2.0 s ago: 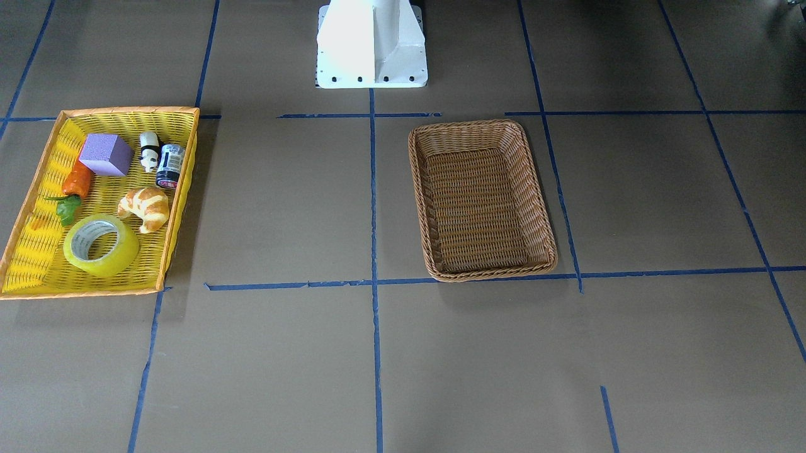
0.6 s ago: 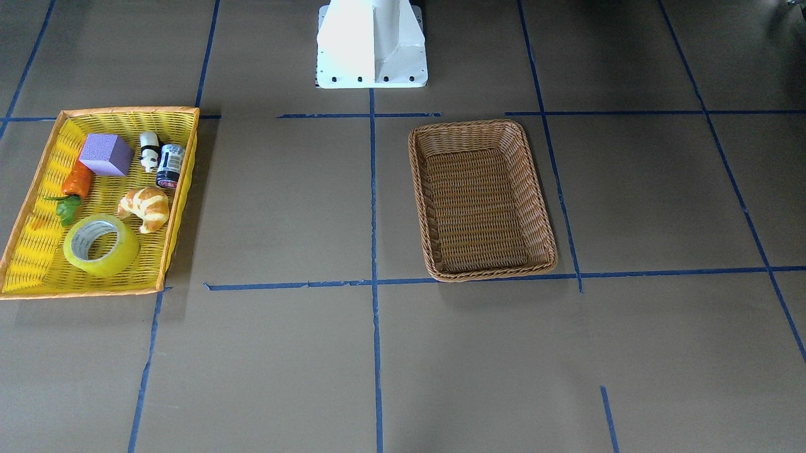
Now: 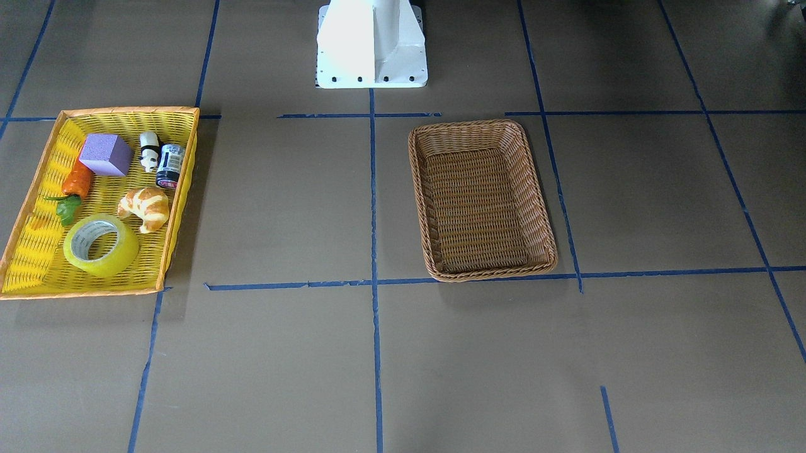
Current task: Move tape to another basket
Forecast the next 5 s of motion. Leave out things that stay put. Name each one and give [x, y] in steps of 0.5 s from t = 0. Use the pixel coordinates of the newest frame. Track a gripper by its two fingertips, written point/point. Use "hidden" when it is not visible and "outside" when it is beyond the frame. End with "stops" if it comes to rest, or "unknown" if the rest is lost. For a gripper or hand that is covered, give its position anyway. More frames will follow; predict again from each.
yellow tape roll: [101, 245] [101, 245] [101, 245] [101, 245] [101, 245] [101, 245] [101, 246] [102, 246] [103, 247] [119, 237] [140, 224]
robot's right gripper: outside outside [21, 207]/outside [69, 225]/[17, 234] [88, 235]/[39, 242] [99, 243]/[50, 249] [99, 246]/[51, 252] [100, 246]/[53, 252] [87, 251]/[75, 252] [86, 249]/[76, 250] [114, 231]/[105, 232]

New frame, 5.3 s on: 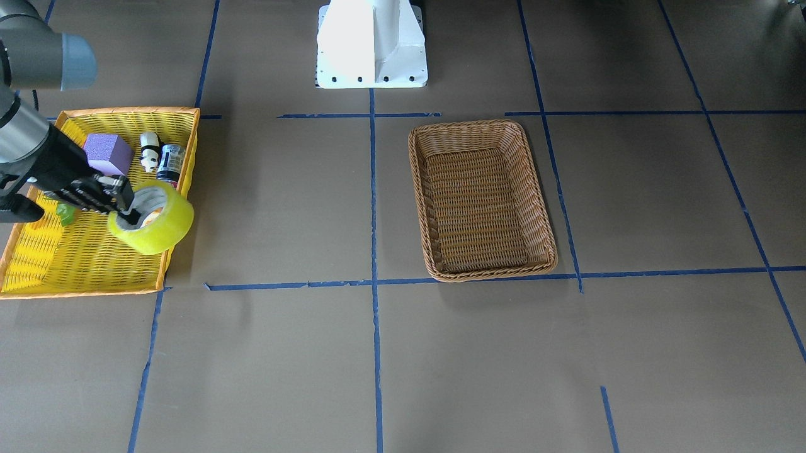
yellow tape roll: [151, 218] [205, 184] [260, 150] [291, 97] [314, 39] [332, 23] [350, 8] [358, 3] [364, 3] [371, 3] [377, 4]
robot's left gripper: outside [785, 175]/[749, 174] [664, 161]/[645, 159] [588, 126]/[586, 120] [512, 70]/[525, 60] [421, 14]/[429, 2] outside outside outside stops
robot's right gripper: [140, 217]/[131, 218] [205, 189]/[198, 189] [253, 157]/[249, 159] [294, 106]/[292, 109] [316, 50]/[315, 55] [337, 18]/[336, 24] [349, 5]/[348, 11] outside/[359, 2] outside/[365, 2] outside/[372, 0] [378, 4]/[376, 9]

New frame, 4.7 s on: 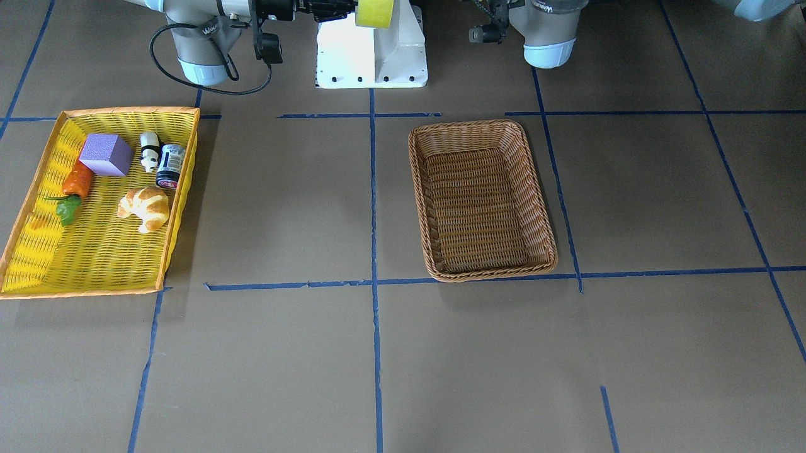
yellow tape roll: [374, 3] [378, 5] [380, 7] [384, 7] [391, 3] [416, 8] [438, 56] [453, 110] [464, 141] [476, 172] [480, 189]
robot's left gripper: outside outside outside outside outside [416, 7]/[416, 7] [427, 69]/[427, 69] [435, 125]/[435, 125] [443, 158]/[443, 158] [451, 186]/[450, 186] [457, 196]/[454, 196]
robot's right gripper: outside/[373, 4] [378, 4]/[376, 9] [377, 3]/[376, 8] [377, 3]/[375, 13] outside/[365, 22] [366, 3]/[362, 29] [351, 61]/[337, 87] [315, 149]/[284, 165] [270, 198]/[228, 207] [208, 216]/[158, 227] [163, 215]/[111, 229]

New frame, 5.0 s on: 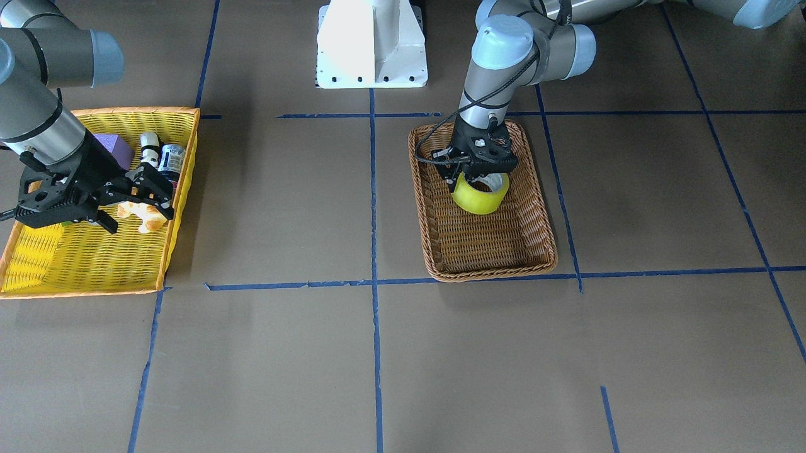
robot's left gripper: [457, 196]/[454, 196] [479, 191]/[441, 192] [529, 167]/[480, 166] [654, 156]/[603, 151] [773, 150]/[725, 143] outside/[775, 142] outside/[799, 142] outside outside outside outside
robot's right gripper: [164, 215]/[112, 229] [140, 215]/[88, 229] [63, 215]/[5, 231] outside outside outside outside stops

